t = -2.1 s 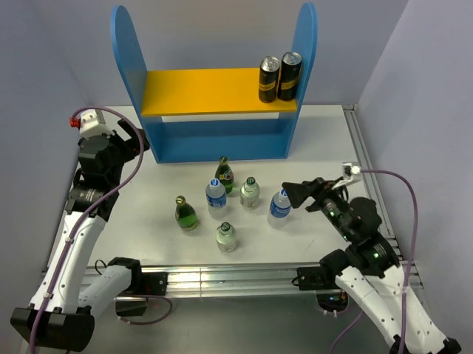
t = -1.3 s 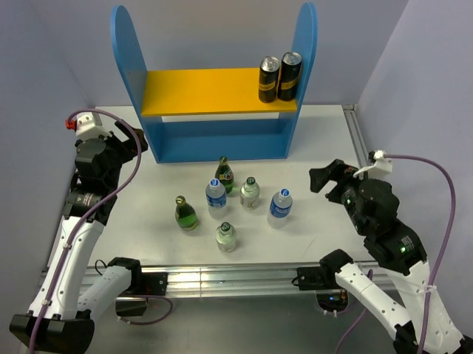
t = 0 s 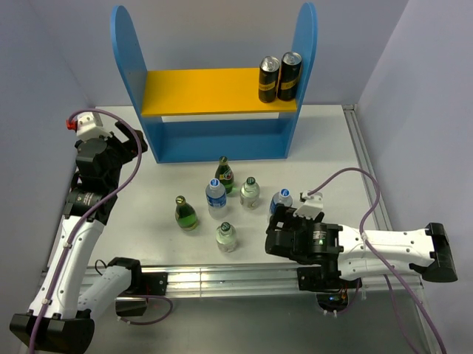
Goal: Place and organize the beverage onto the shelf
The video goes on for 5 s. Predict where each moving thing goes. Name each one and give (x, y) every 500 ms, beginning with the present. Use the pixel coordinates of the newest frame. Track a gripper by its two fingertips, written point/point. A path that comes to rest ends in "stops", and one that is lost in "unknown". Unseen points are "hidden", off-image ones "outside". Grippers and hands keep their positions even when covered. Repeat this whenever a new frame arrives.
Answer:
clear water bottle with blue label: (279, 209) (281, 206) (283, 201) (287, 191) (293, 177) (254, 103) (208, 74) (221, 66) (217, 71) stops
robot's left gripper: (114, 144)/(140, 132) (114, 144)/(140, 133) (113, 145)/(139, 132) (113, 145)/(139, 132) (113, 145)/(139, 133) (112, 145)/(138, 133) (110, 145)/(137, 133) (109, 146)/(136, 133) (108, 146)/(135, 133) (106, 146)/(133, 133) (103, 146)/(130, 133)
robot's right gripper: (273, 217)/(299, 222) (271, 210)/(294, 219) (272, 200)/(294, 209) (278, 191)/(293, 198) (278, 180)/(295, 186) (232, 108)/(255, 107) (201, 82)/(222, 77) (211, 72)/(229, 71) (206, 78)/(224, 77) (198, 79)/(225, 77) (198, 100)/(225, 96)

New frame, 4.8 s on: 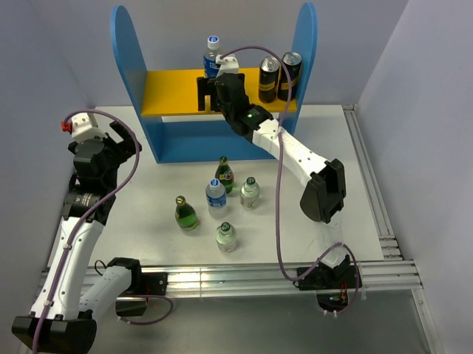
robot's left gripper: (105, 146)/(132, 133) (103, 146)/(130, 133) (148, 145)/(172, 138) (190, 166)/(216, 168) (195, 178)/(222, 180) (201, 187)/(227, 189) (201, 191)/(227, 192) (206, 190)/(222, 191) (204, 158)/(222, 160) (172, 90)/(192, 88) (173, 76)/(192, 74)
robot's right gripper: (200, 96)/(226, 93) (200, 119)/(230, 114) (252, 177)/(279, 171) (266, 189)/(294, 184) stops

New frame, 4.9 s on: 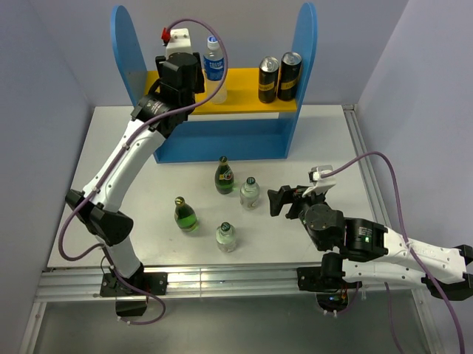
robot's left gripper: (174, 77)/(193, 75) (165, 69)/(183, 65) (161, 68)/(190, 62) (163, 80)/(192, 75) (143, 108)/(173, 101) (170, 198)/(197, 193) (172, 216)/(197, 206) (174, 226)/(198, 216) (177, 220)/(198, 210) (179, 207)/(198, 198) (177, 203)/(197, 196)
robot's right gripper: (269, 190)/(296, 186) (267, 192)/(294, 188) (266, 193)/(294, 188) (266, 193)/(294, 188) (266, 193)/(294, 188) (265, 193)/(293, 188) (264, 194)/(292, 189) (264, 194)/(292, 189) (264, 198)/(291, 194) stops

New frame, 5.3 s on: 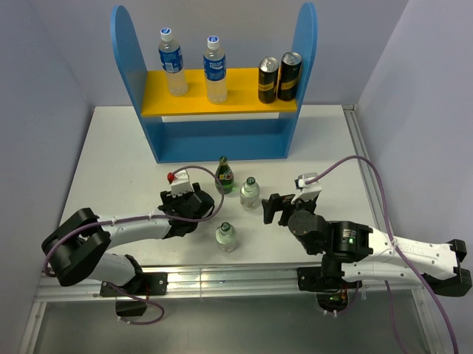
green glass bottle: hidden hidden hidden hidden hidden (183, 170) (190, 196) (191, 197) (195, 195) stops
robot's left gripper: (174, 202)/(194, 197) (174, 191)/(193, 186) (172, 171)/(190, 164) (173, 153)/(190, 146) (173, 149)/(189, 143) (175, 175)/(192, 170) (180, 198)/(199, 194) (182, 198)/(201, 196) (186, 199)/(207, 198) (188, 200)/(208, 200) (188, 197)/(206, 197)

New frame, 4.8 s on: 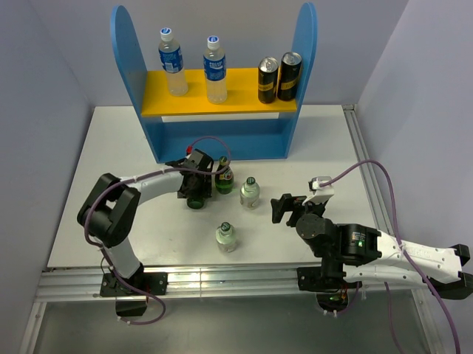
green glass bottle: (195, 192) (190, 187) (166, 157) (166, 146) (186, 149) (181, 143) (179, 150) (175, 150) (171, 146) (193, 170) (200, 182)
green glass bottle: (224, 177) (224, 177) (224, 177) (224, 177) (224, 177) (224, 177) (217, 187) (210, 202) (204, 220) (206, 224) (209, 226)
robot's left gripper: (189, 197)/(206, 197) (185, 198)/(204, 197) (161, 171)/(181, 164) (161, 156)/(180, 149) (176, 158)/(194, 159) (173, 152)/(190, 151) (170, 165)/(190, 166) (169, 164)/(188, 164) (166, 154)/(188, 155) (191, 174)/(208, 184) (202, 187)/(215, 199)
robot's right gripper: (272, 199)/(299, 198) (272, 199)/(299, 198) (271, 199)/(297, 197) (271, 195)/(298, 194) (277, 193)/(303, 193) (273, 193)/(300, 192) (271, 192)/(297, 191) (272, 191)/(298, 190) (259, 188)/(287, 182) (230, 171)/(258, 156) (204, 164)/(231, 150)

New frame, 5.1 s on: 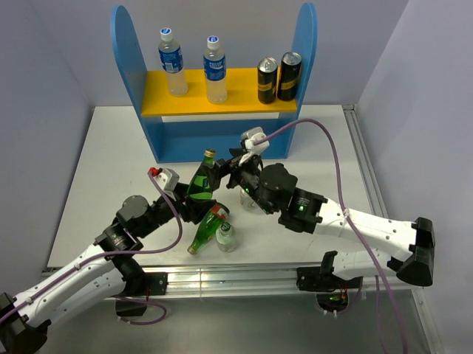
green glass bottle: (201, 183) (202, 185) (206, 186) (211, 183) (217, 170) (217, 159) hidden hidden hidden hidden hidden
robot's left gripper: (202, 188)/(215, 200) (203, 190)/(215, 203) (201, 191)/(214, 204) (196, 178)/(216, 192) (180, 175)/(202, 185) (172, 176)/(195, 183) stops
robot's right gripper: (203, 163)/(229, 149) (195, 152)/(207, 147) (191, 151)/(199, 148) (205, 155)/(213, 151) (214, 147)/(222, 144) (213, 129)/(221, 126) (200, 120)/(208, 118) (184, 120)/(192, 119) (182, 115)/(190, 114) (177, 113)/(194, 112) (173, 113)/(198, 112)

